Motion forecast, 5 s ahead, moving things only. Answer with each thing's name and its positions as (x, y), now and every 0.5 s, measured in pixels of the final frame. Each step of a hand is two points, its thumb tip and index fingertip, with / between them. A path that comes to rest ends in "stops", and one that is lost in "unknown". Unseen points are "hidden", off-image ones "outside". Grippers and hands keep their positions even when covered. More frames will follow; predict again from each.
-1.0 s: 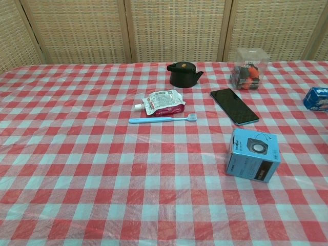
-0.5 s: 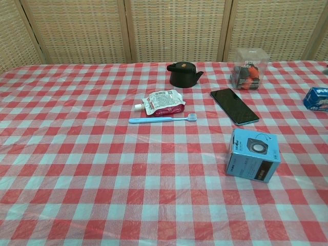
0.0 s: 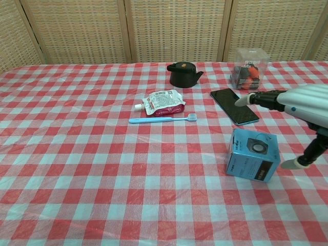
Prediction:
light blue speaker box: (253, 155) (253, 155) (247, 148) (237, 175) (235, 165) (234, 162) (234, 162) (234, 158) (228, 144) (231, 164) (232, 158)
five-fingered robot hand: (282, 166)/(236, 104) (262, 168)/(231, 126) (252, 156)/(227, 121) (242, 170)/(214, 146) (237, 157)/(205, 112) (245, 145)/(206, 90) (248, 186)/(203, 128) (234, 169)/(212, 136) (225, 147)/(209, 118) (229, 152)/(213, 136) (230, 144)/(210, 120)

